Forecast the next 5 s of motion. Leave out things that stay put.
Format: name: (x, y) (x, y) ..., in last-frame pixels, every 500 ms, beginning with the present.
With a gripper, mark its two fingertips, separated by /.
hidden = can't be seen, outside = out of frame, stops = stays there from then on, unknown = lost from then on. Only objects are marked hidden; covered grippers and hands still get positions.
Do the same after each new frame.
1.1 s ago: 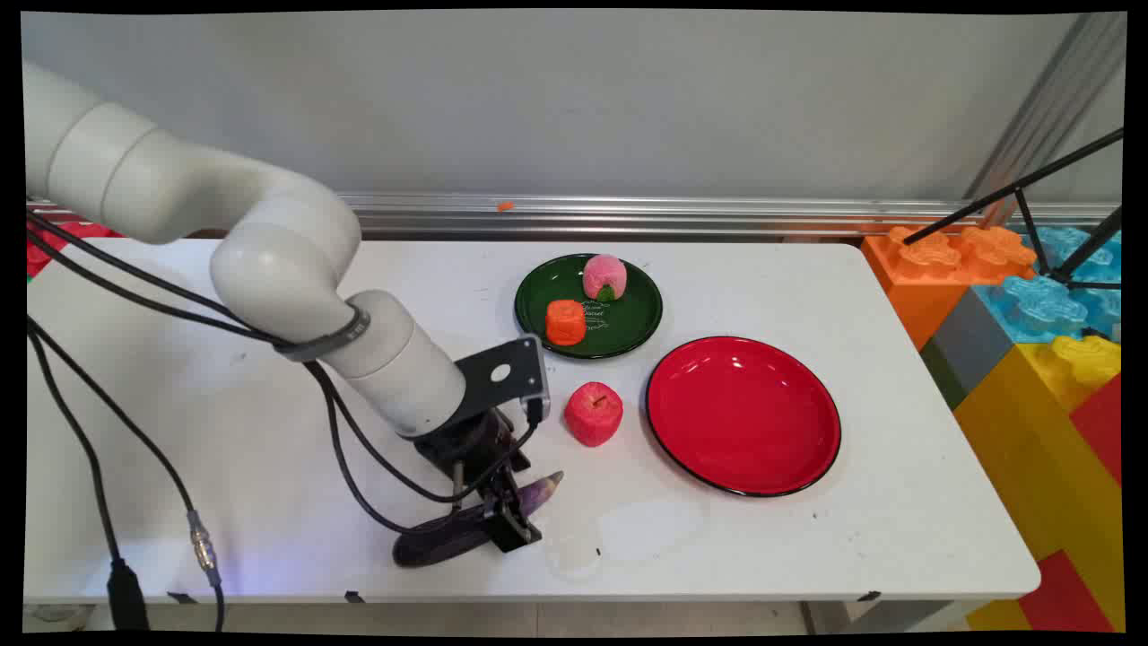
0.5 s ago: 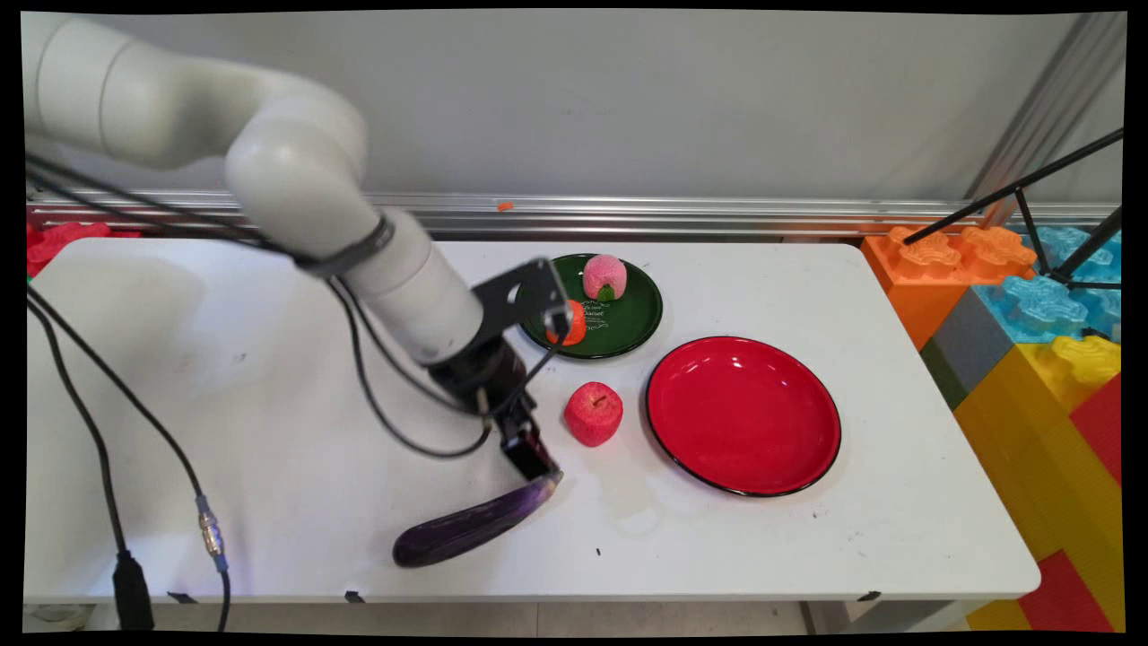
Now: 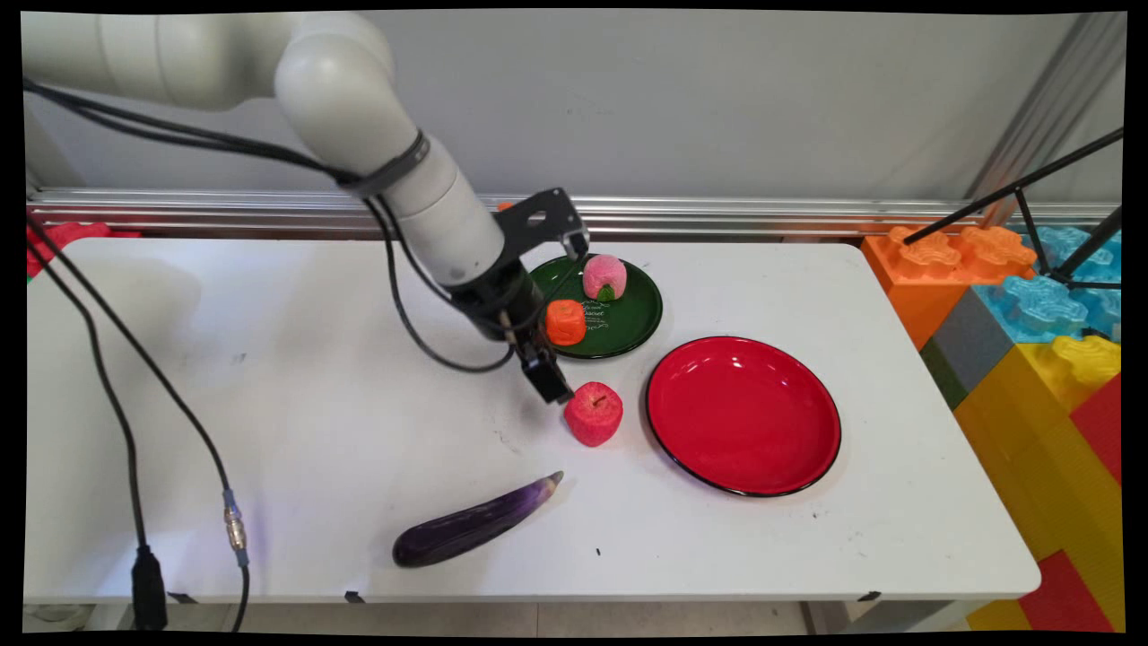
orange toy fruit: (565, 323) (565, 323) (565, 323) (565, 323) (565, 323) (565, 322) (567, 320) (575, 298) (567, 267) (504, 295) (436, 353)
black robot gripper: (567, 398)/(553, 345) (564, 351)/(553, 301) (560, 319)/(553, 275) (560, 324)/(556, 280) (563, 333)/(559, 289) (567, 335)/(563, 296) (571, 330)/(566, 300) (580, 307)/(573, 280) (574, 276)/(567, 249) (509, 304)/(504, 275) (438, 366)/(434, 334)

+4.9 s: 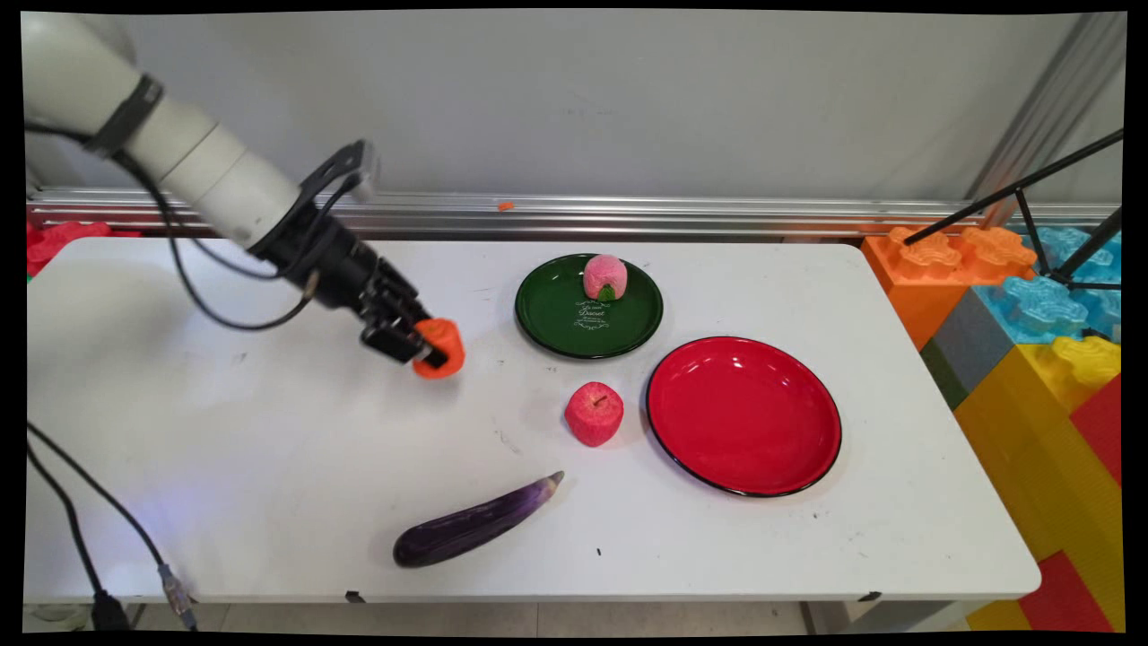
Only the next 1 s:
orange toy fruit: (438, 348) (423, 387) (436, 408)
black robot gripper: (439, 361)/(436, 328) (426, 401)/(424, 367) (439, 423)/(437, 387)

